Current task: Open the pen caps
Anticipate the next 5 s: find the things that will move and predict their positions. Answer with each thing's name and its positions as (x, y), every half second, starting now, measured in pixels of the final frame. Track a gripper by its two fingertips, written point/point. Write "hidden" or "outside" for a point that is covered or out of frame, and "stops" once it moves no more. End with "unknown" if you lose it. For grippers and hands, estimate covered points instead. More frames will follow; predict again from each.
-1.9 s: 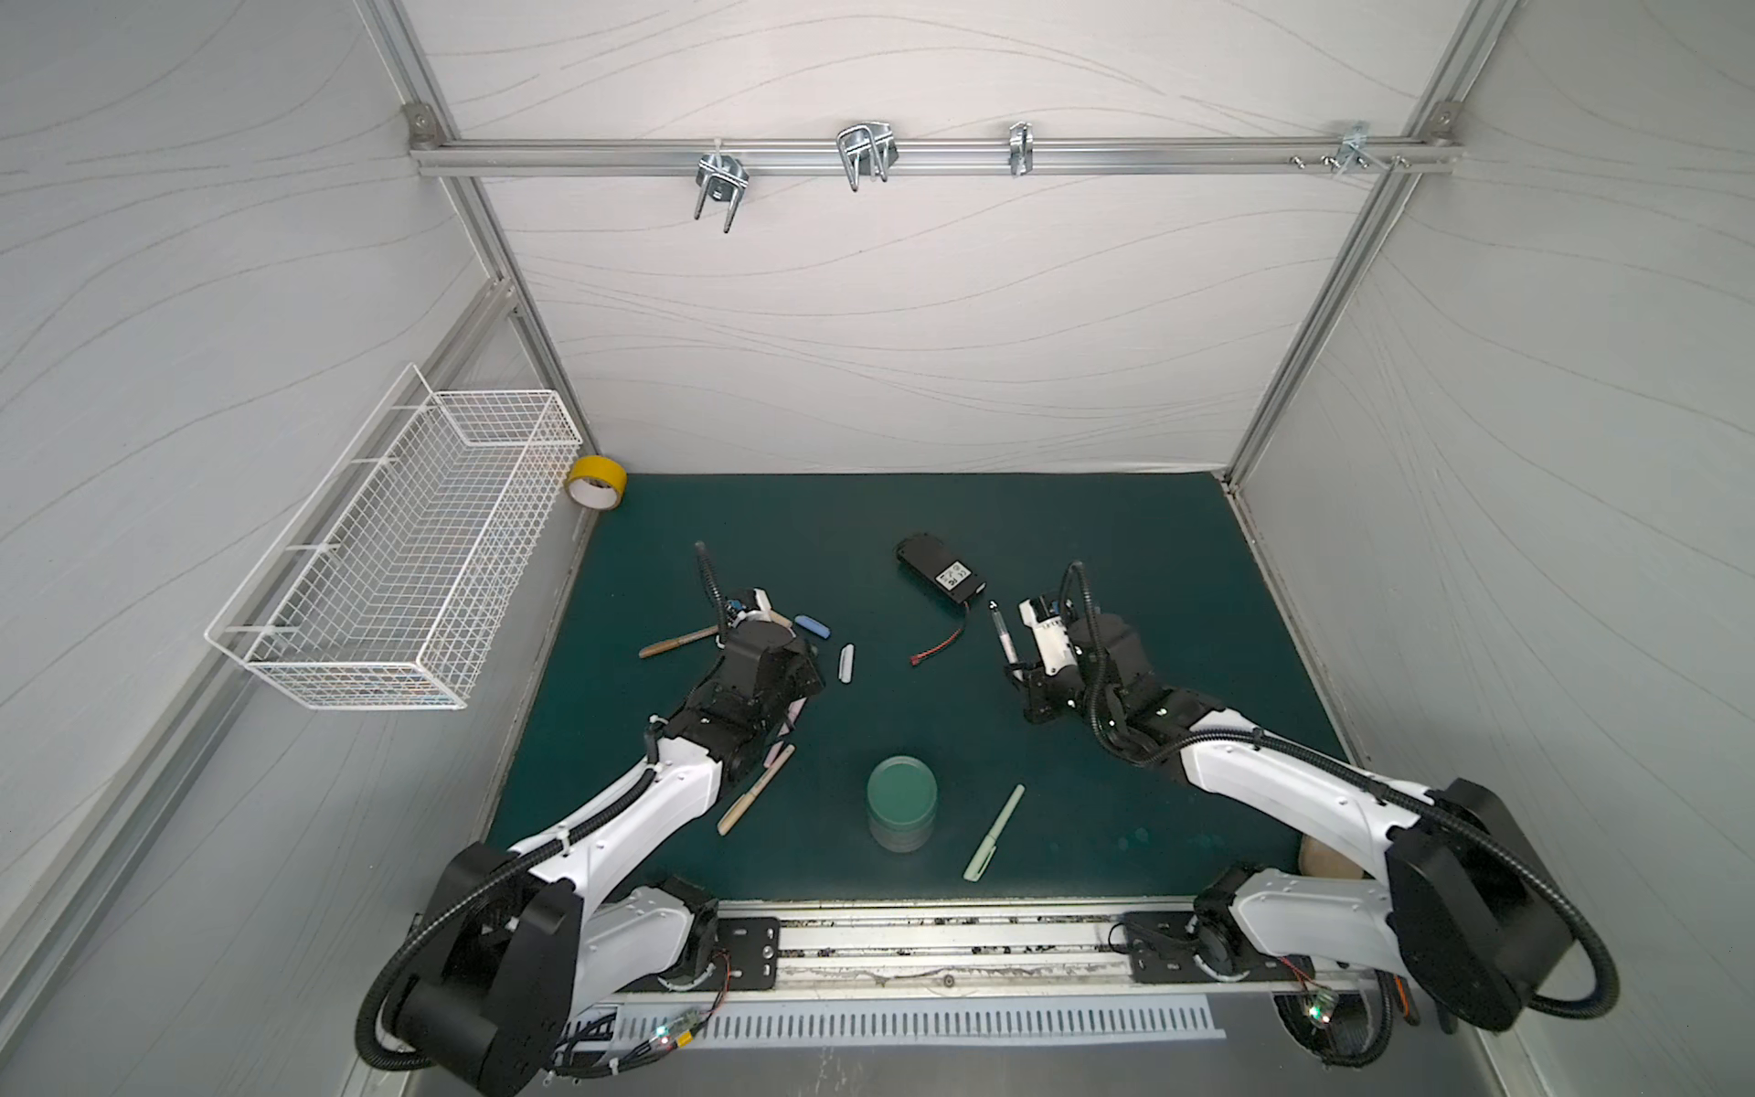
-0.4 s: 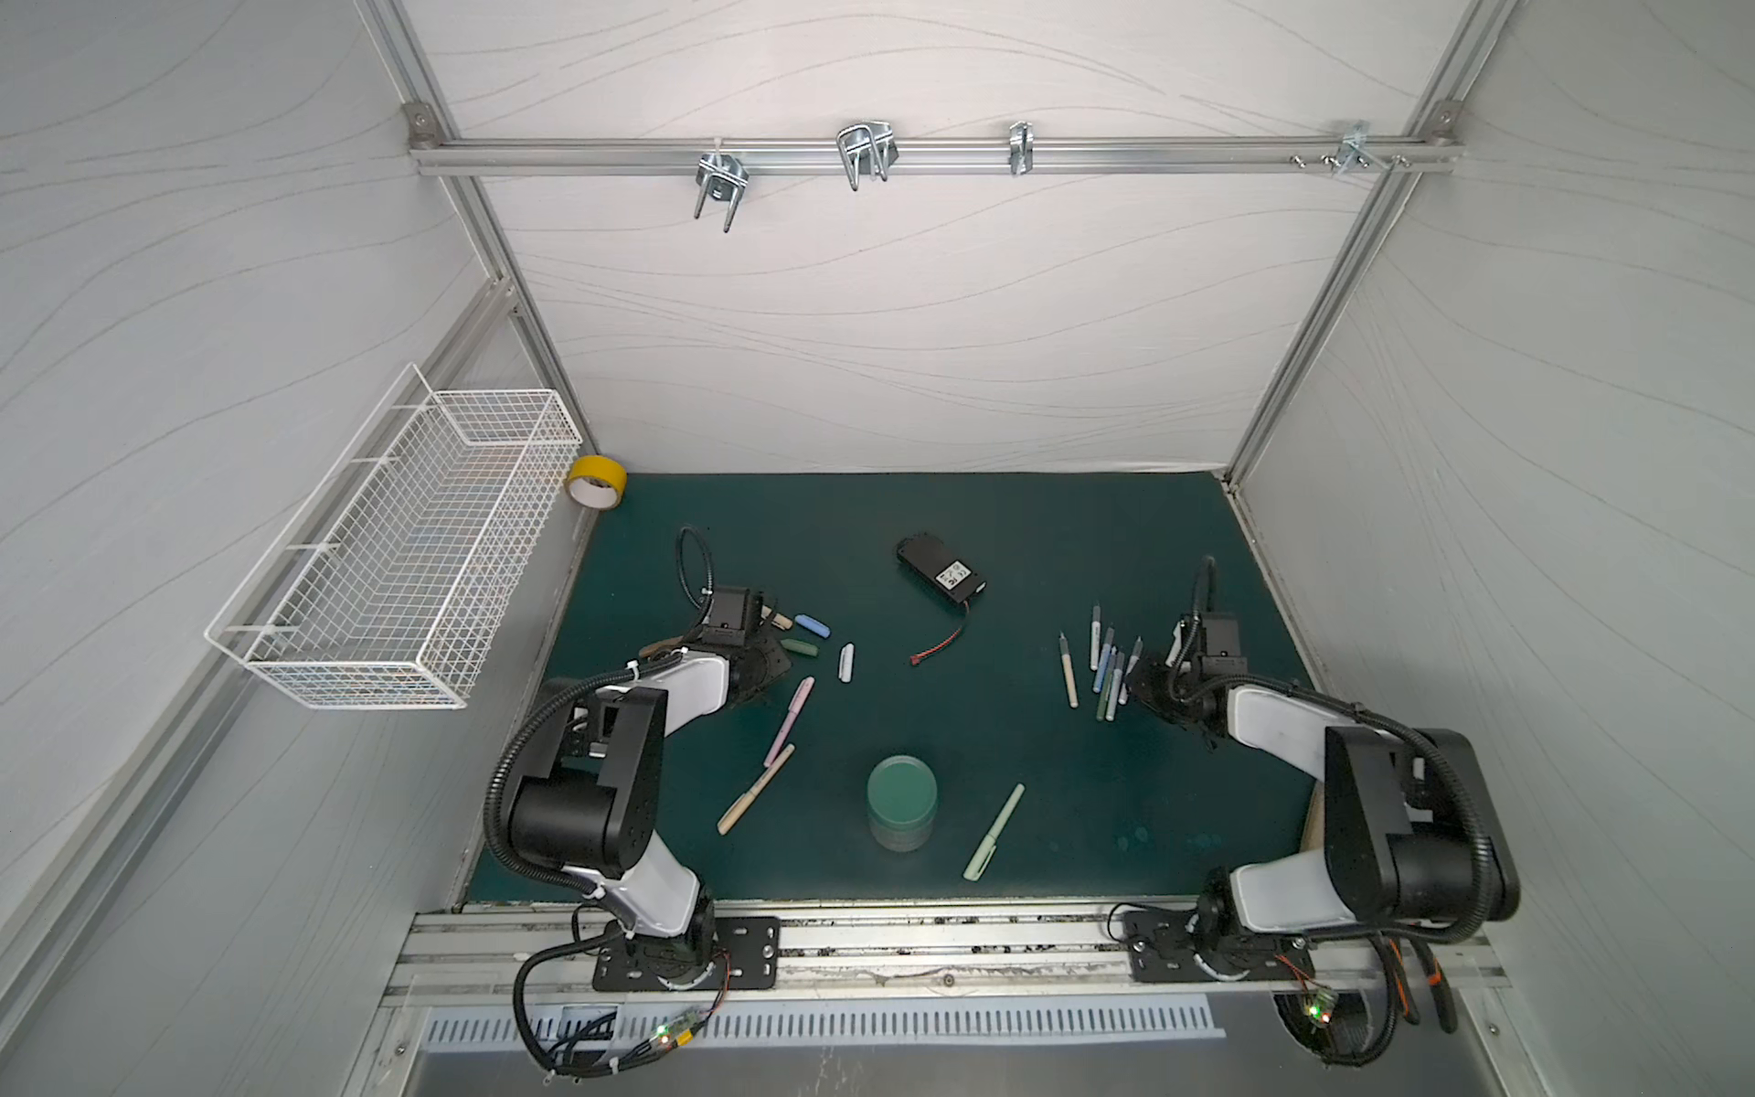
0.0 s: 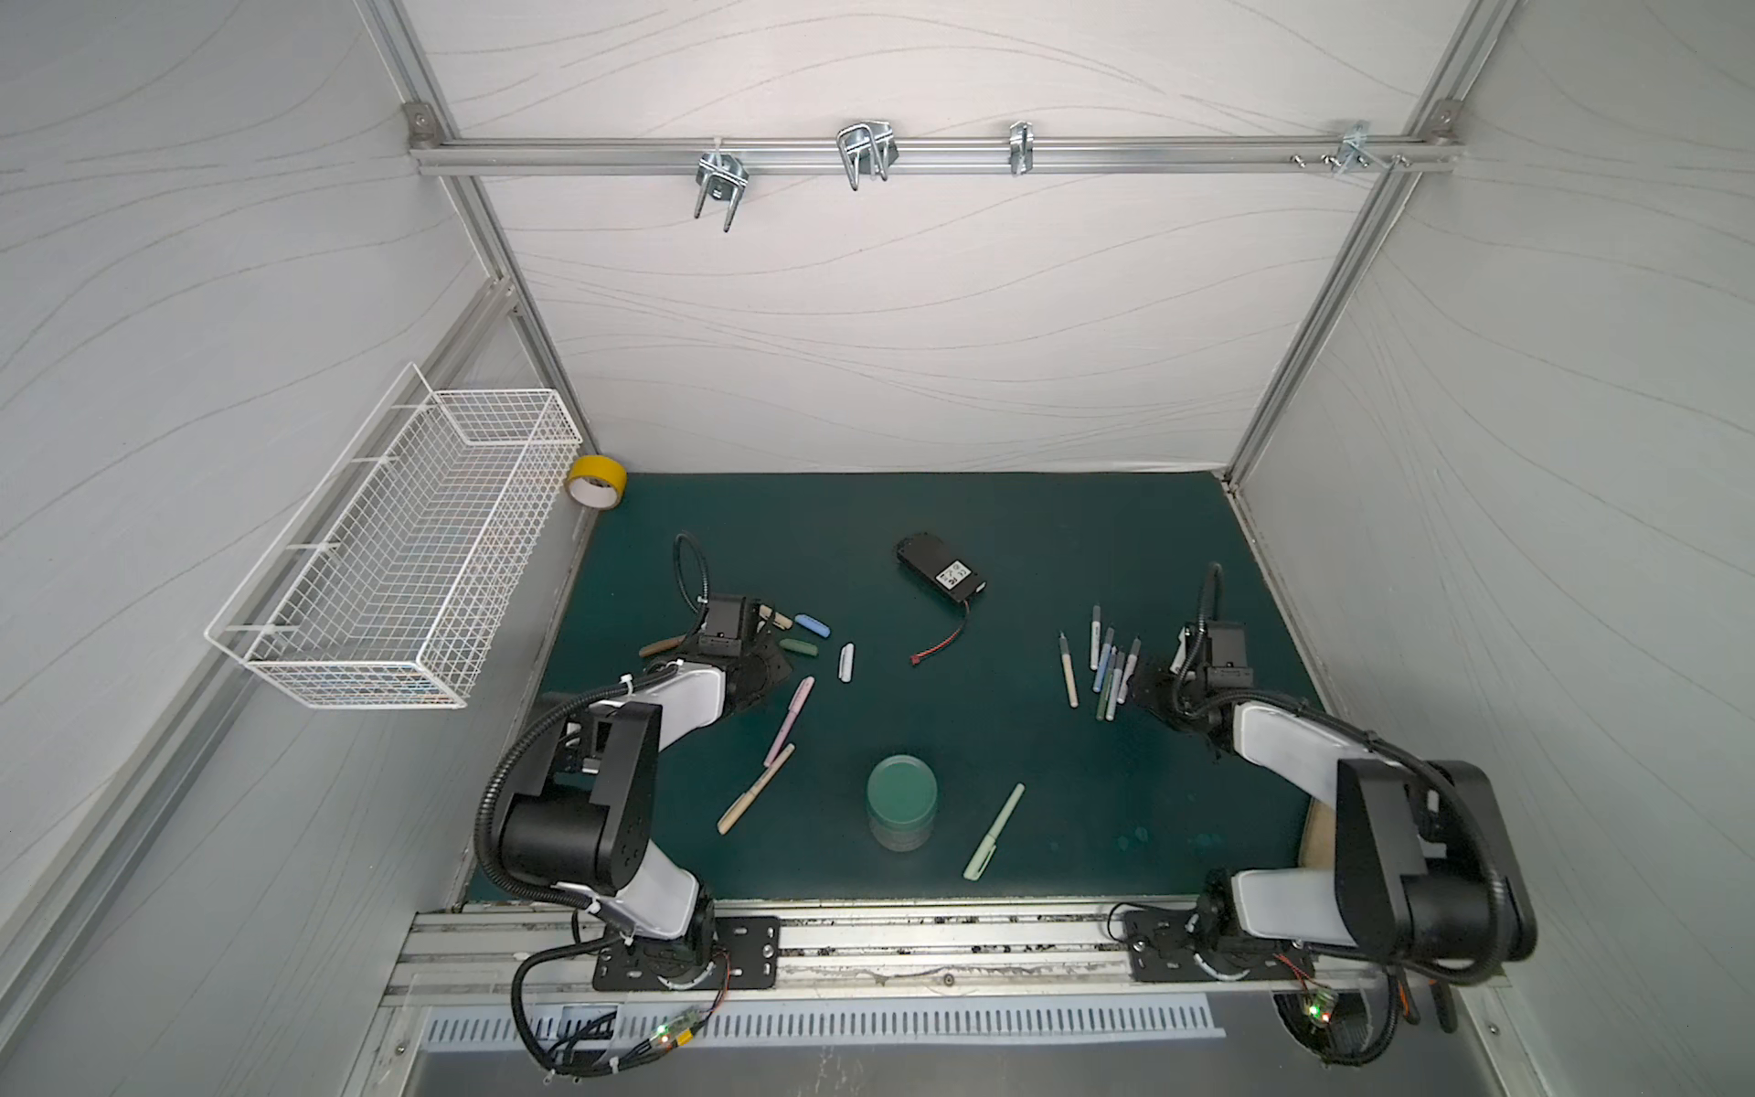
brown pen body: (688, 636) (688, 636) hidden hidden hidden hidden (696, 651) (694, 655) hidden (869, 642) (894, 648)
brown pen cap: (655, 647) (655, 647) (655, 647) hidden hidden hidden hidden hidden hidden (867, 592) (891, 597)
left gripper: (760, 658)/(773, 675) (753, 656)/(778, 675) (737, 657)/(767, 679) (720, 639)/(738, 665) (705, 617)/(710, 647) (703, 632)/(695, 664) (691, 642)/(683, 664) (688, 644)/(680, 664) (760, 586)/(767, 600) (860, 625)/(866, 634) (892, 635)/(895, 644)
right gripper: (1146, 699)/(1152, 677) (1107, 691)/(1108, 660) (1075, 686)/(1073, 655) (1059, 683)/(1053, 653) (1050, 680)/(1039, 650) (1044, 677)/(1030, 647) (1036, 675)/(1023, 647) (1034, 675)/(1020, 647) (1021, 677)/(1005, 652) (979, 677)/(983, 655) (962, 686)/(967, 664)

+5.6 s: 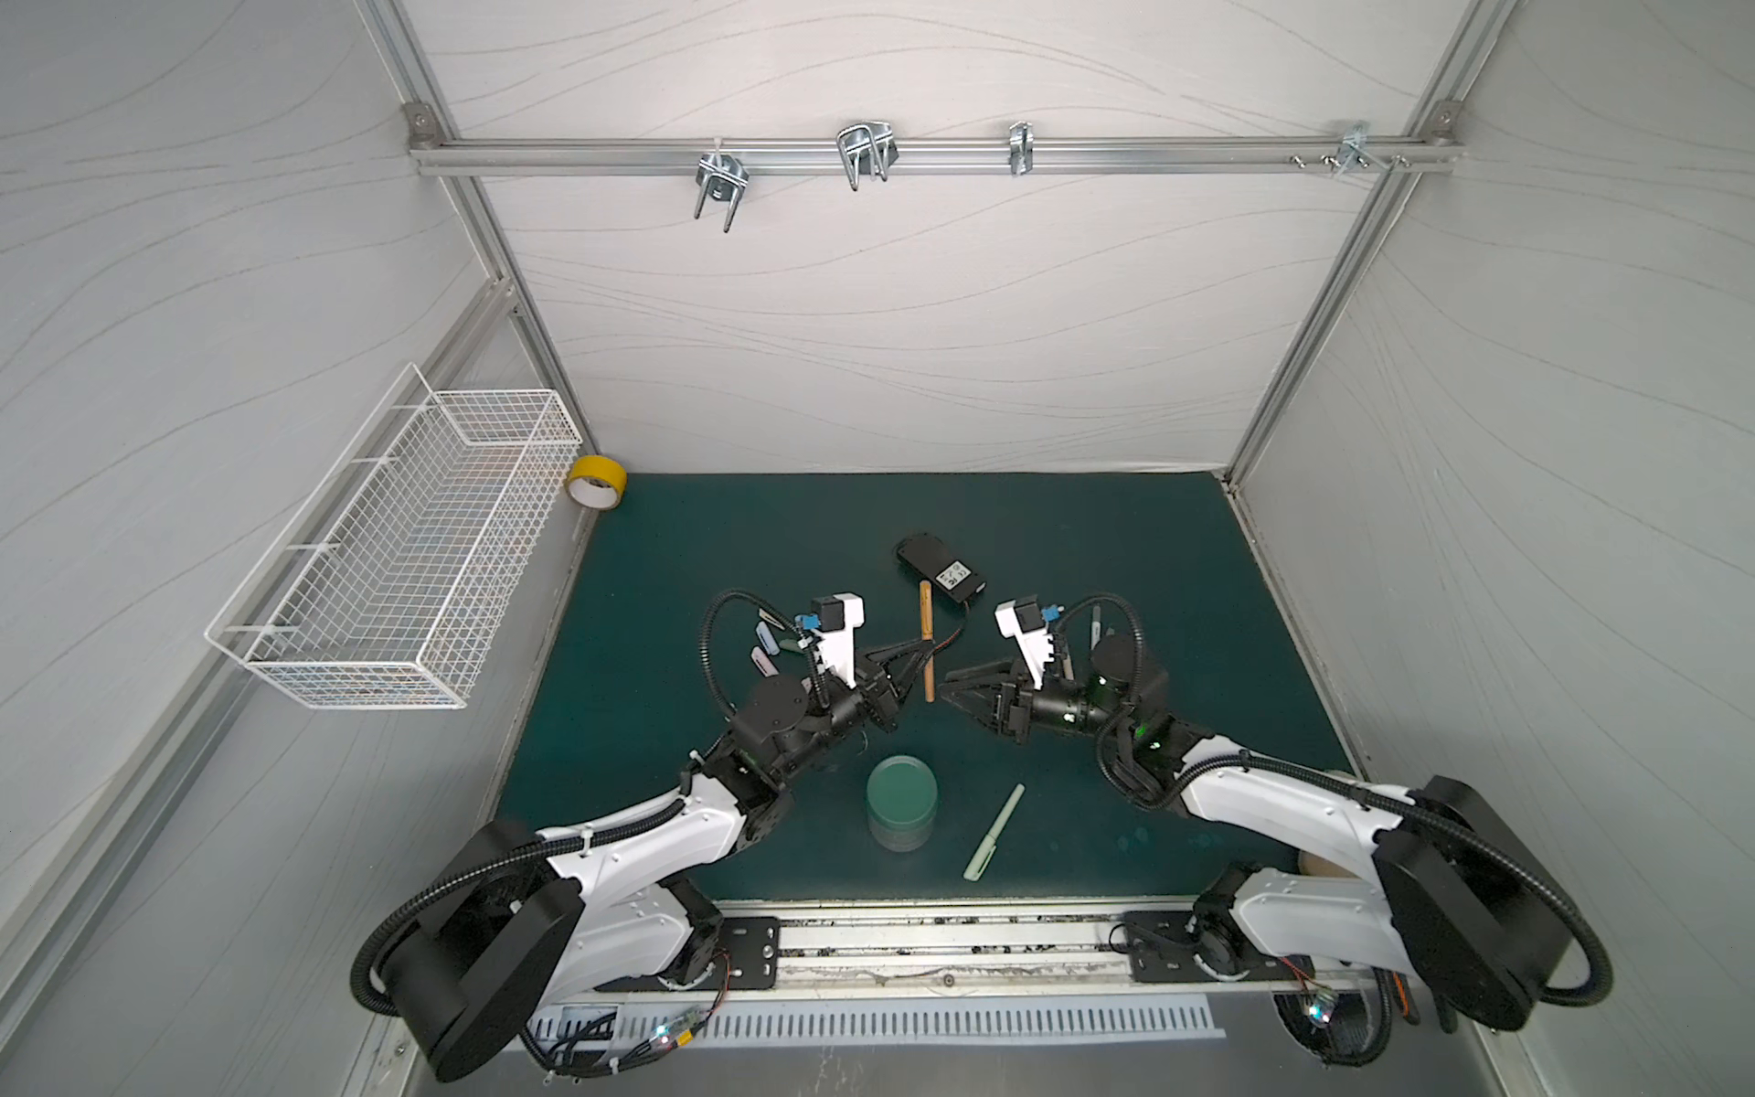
brown pen body: (927, 655) (935, 665) (943, 674) (946, 681) (943, 688) (930, 696) (924, 694) (909, 687) (903, 688) (914, 706) (946, 682)
brown pen cap: (924, 603) (932, 612) (940, 622) (941, 630) (934, 639) (918, 649) (908, 647) (886, 642) (868, 639) (842, 617) hidden
left gripper: (927, 644)/(927, 655) (936, 650)/(936, 661) (945, 656)/(945, 667) (945, 656)/(946, 667) (938, 654)/(941, 665) (927, 658)/(930, 669) (919, 658)/(921, 669) (893, 652)/(899, 663) (874, 645)/(880, 656) (845, 628)/(851, 639) (821, 642)/(827, 652)
right gripper: (943, 697)/(946, 675) (944, 700)/(947, 678) (946, 703)/(948, 682) (946, 706)/(949, 688) (943, 709)/(946, 696) (931, 715)/(934, 704) (927, 713)/(930, 702) (915, 706)/(919, 696) (912, 708)/(920, 699) (924, 728)/(930, 717) (954, 708)/(962, 698)

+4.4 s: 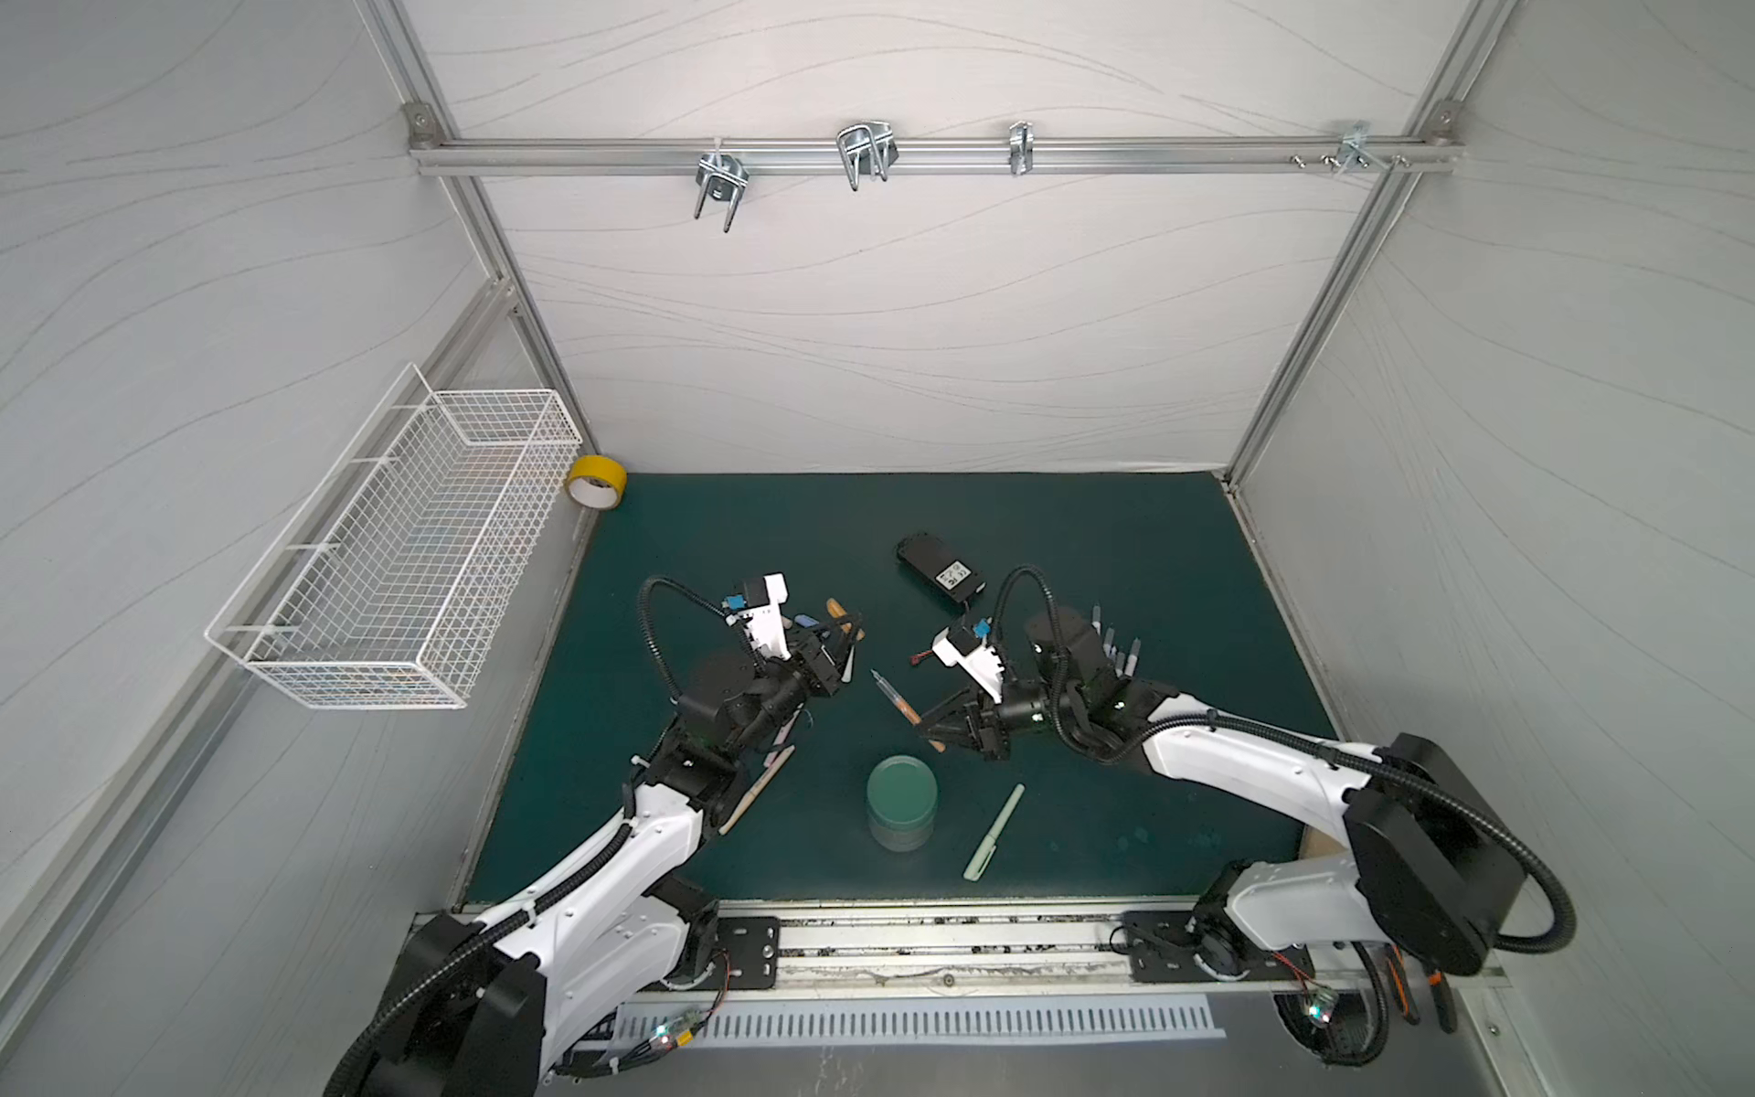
brown pen body: (908, 710) (940, 687) (972, 663) (1005, 646) (1035, 655) (1050, 667) stops
brown pen cap: (842, 617) hidden hidden hidden hidden hidden hidden (787, 666) hidden hidden hidden
left gripper: (850, 625)/(856, 636) (826, 639)/(832, 649) (801, 653)/(809, 662) (782, 664)/(790, 672) (782, 666)/(793, 675) (780, 666)/(794, 675) (776, 663)/(798, 677) (776, 658)/(801, 675) (783, 708)/(809, 723) (786, 738)/(815, 751) (784, 738)/(816, 748)
right gripper: (919, 732)/(924, 721) (948, 712)/(956, 702) (977, 691)/(987, 682) (1006, 675)/(1017, 667) (1032, 678)/(1043, 672) (1047, 691)/(1058, 684) (1045, 690)/(1054, 673) (1045, 683)/(1034, 653) (1017, 685)/(1005, 658) stops

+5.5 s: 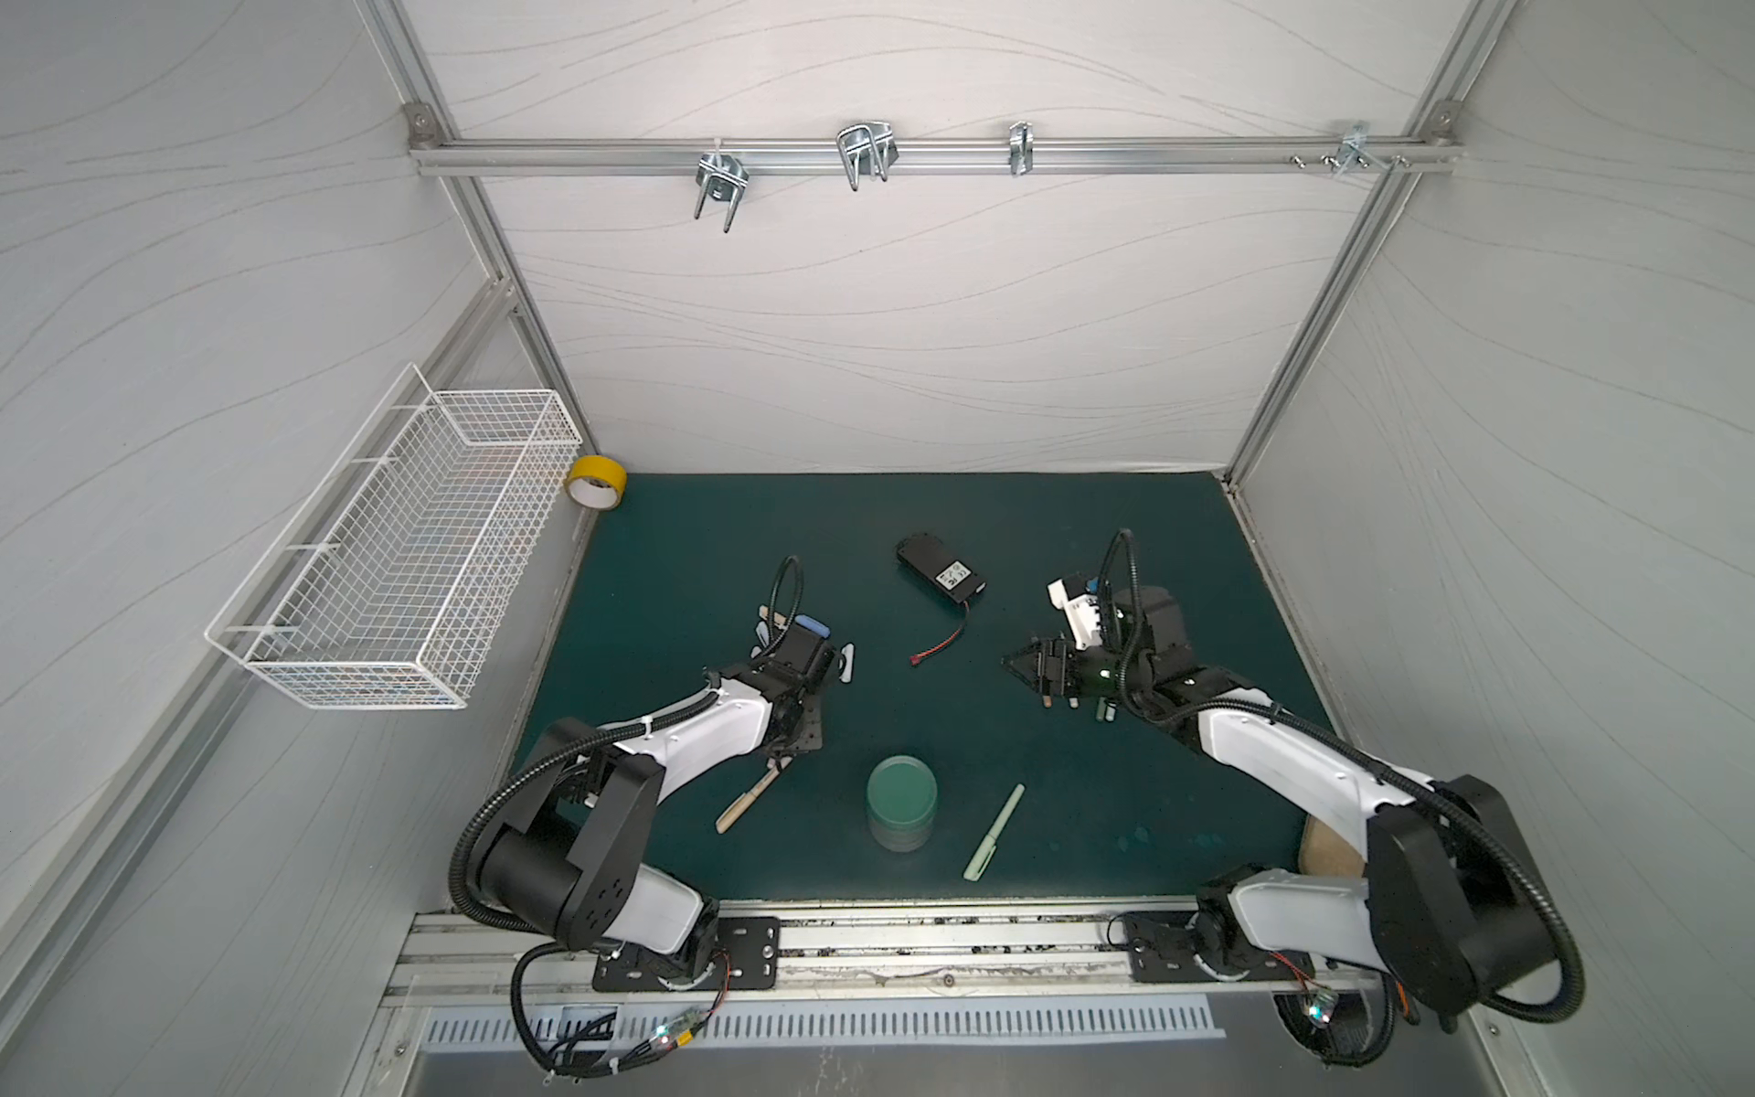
pink pen body: hidden (795, 732) (828, 682) (886, 641) (921, 640) (944, 656) (961, 668) (958, 681) (947, 692) (933, 680) (942, 693)
pink pen cap: hidden hidden (831, 628) (880, 592) (917, 591) (941, 607) (959, 620) (952, 635) (937, 645) (922, 633) (929, 648)
left gripper: (782, 738)/(817, 746) (788, 735)/(808, 739) (823, 682)/(837, 685) (883, 637)/(890, 646) (921, 634)/(924, 645) (944, 649)/(947, 659) (958, 658)/(961, 669) (953, 664)/(956, 675) (943, 666)/(946, 677) stops
right gripper: (1017, 677)/(1004, 655) (1017, 677)/(1004, 655) (1017, 680)/(1004, 658) (985, 691)/(991, 667) (965, 701)/(973, 677) (960, 703)/(967, 680) (957, 706)/(962, 687) (953, 714)/(958, 701) (946, 722)/(951, 711) (935, 712)/(941, 701) (942, 724)/(950, 713)

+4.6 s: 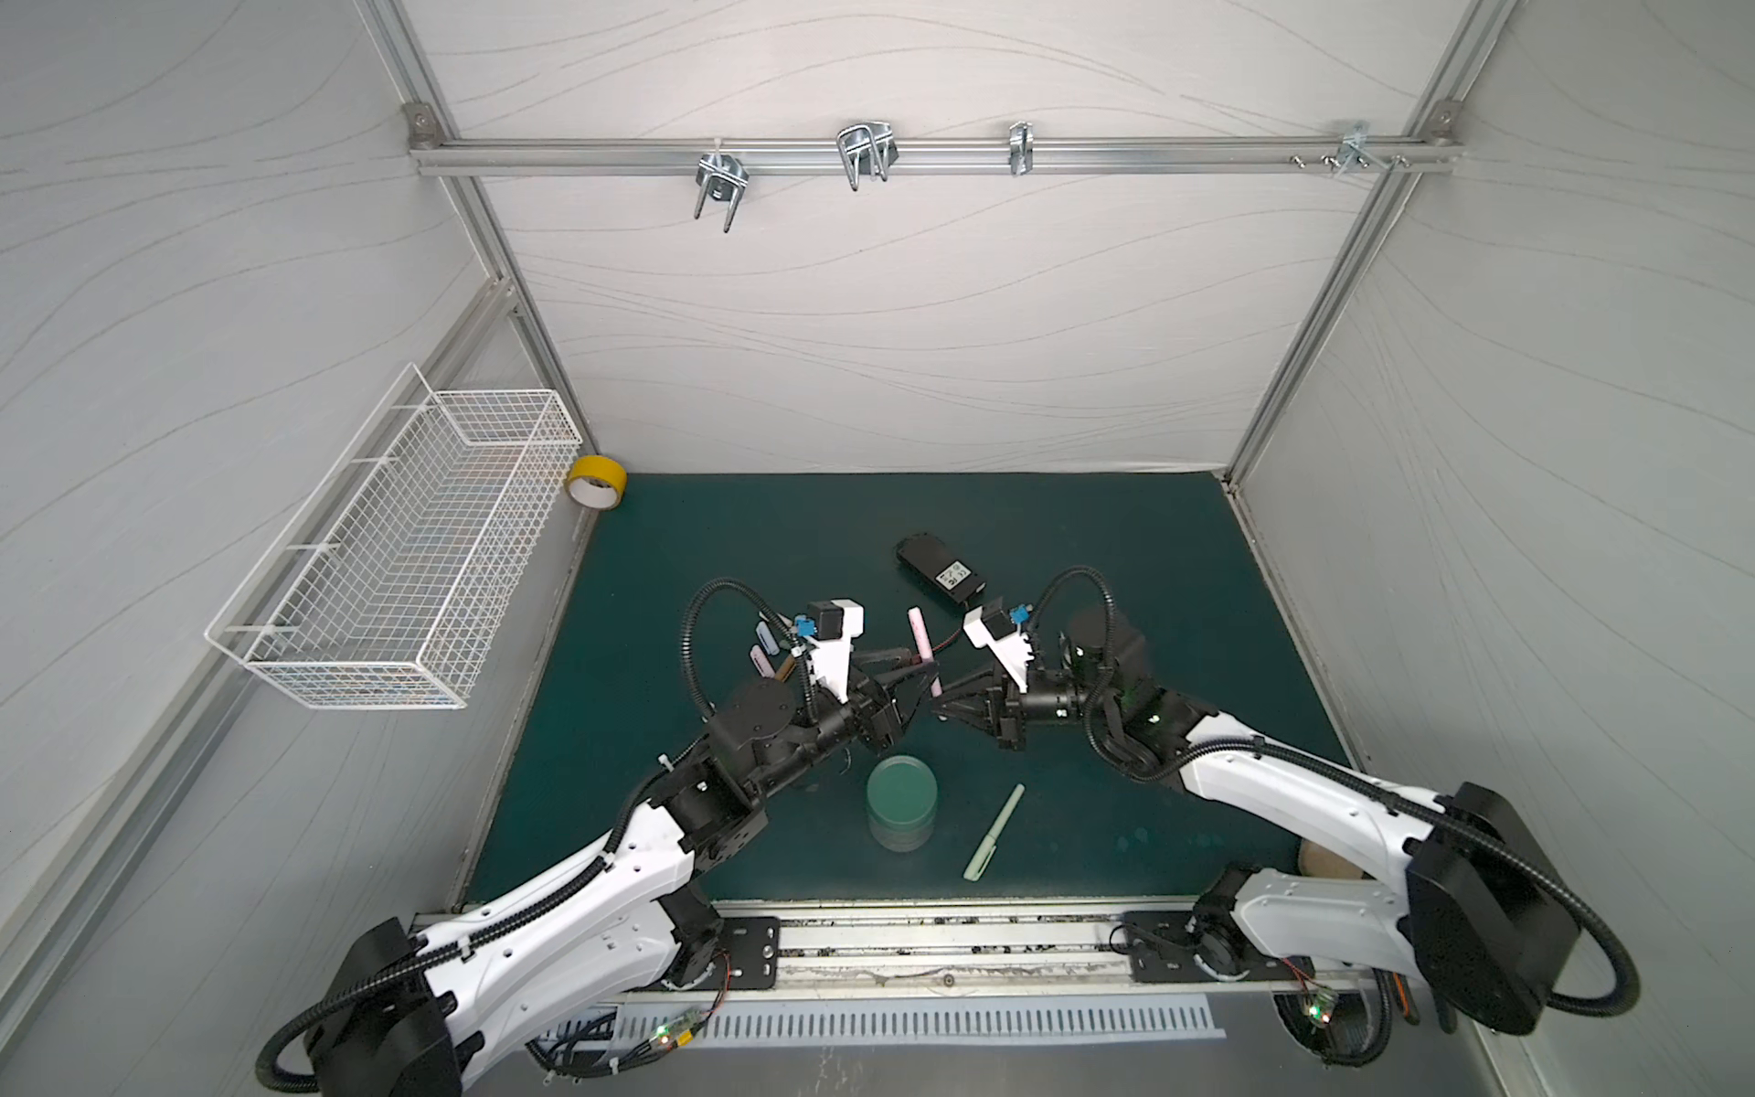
pink pen body: (930, 675) (946, 699) (939, 706) (931, 710) (915, 699) (910, 697) (910, 699) (911, 695) (929, 688) (967, 671) (1001, 676)
pink pen cap: (919, 628) (932, 655) (925, 663) (913, 667) (886, 659) (874, 664) (871, 663) (867, 661) hidden hidden hidden
left gripper: (932, 661)/(935, 672) (935, 666)/(938, 677) (931, 672)/(934, 683) (920, 670)/(924, 681) (892, 661)/(897, 672) (882, 664)/(885, 675) (880, 664)/(880, 677) (870, 665)/(871, 676) (835, 670)/(839, 681) (816, 674)/(826, 681) (810, 672)/(822, 678)
right gripper: (932, 708)/(938, 697) (946, 730)/(954, 719) (942, 739)/(950, 728) (936, 739)/(944, 728) (926, 723)/(935, 713) (924, 719)/(935, 710) (924, 718)/(932, 709) (928, 715)/(936, 705) (946, 714)/(956, 705) (975, 696)/(986, 690) (1004, 700)/(1015, 694)

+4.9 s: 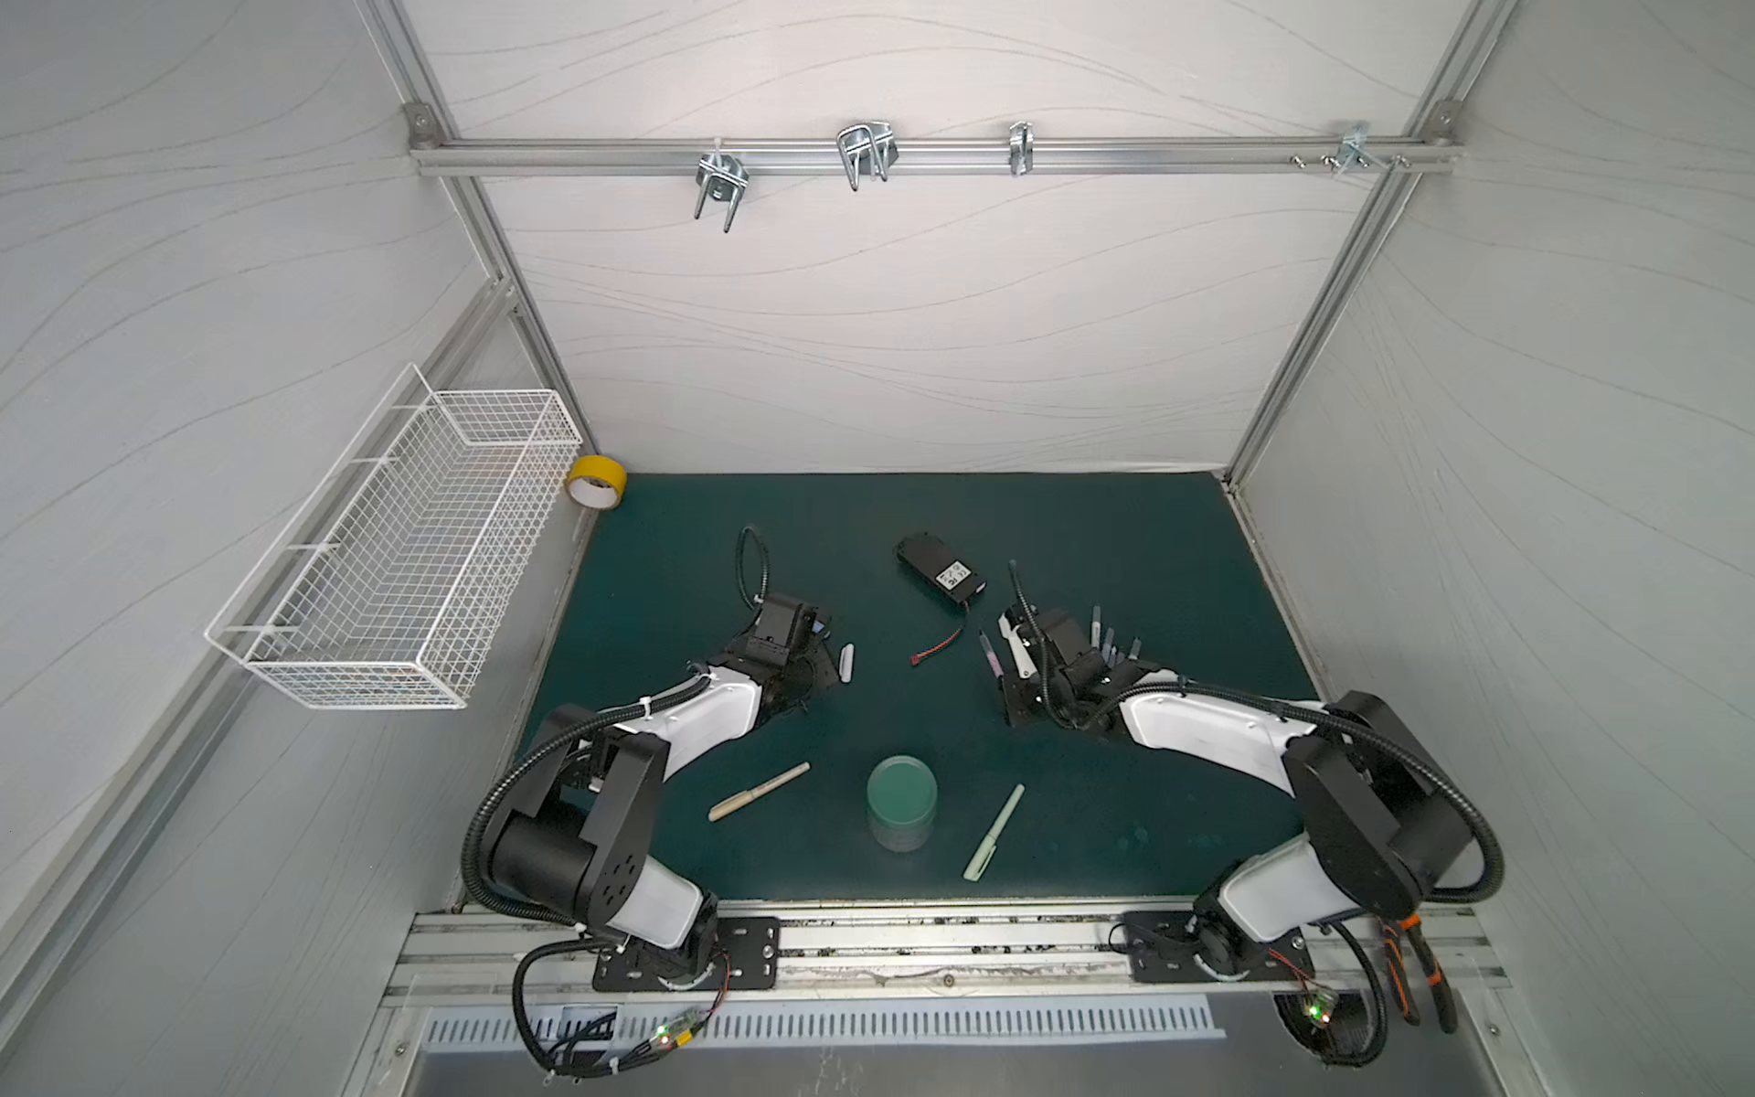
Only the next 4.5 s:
pink pen body: (995, 675) (1026, 680) (1045, 675) (1050, 672) hidden hidden hidden hidden hidden hidden
left gripper: (812, 672)/(823, 677) (803, 675)/(817, 680) (801, 675)/(817, 680) (795, 675)/(823, 683) (788, 712)/(812, 727) (780, 748)/(802, 771) (774, 773)/(792, 800) (768, 778)/(786, 806) (766, 779)/(778, 804) (768, 773)/(768, 793)
right gripper: (998, 699)/(1009, 694) (1026, 702)/(1037, 697) (1042, 697)/(1053, 691) (1042, 699)/(1061, 691) (1037, 696)/(1044, 680) (1031, 693)/(1027, 668) (1028, 691)/(1017, 661) stops

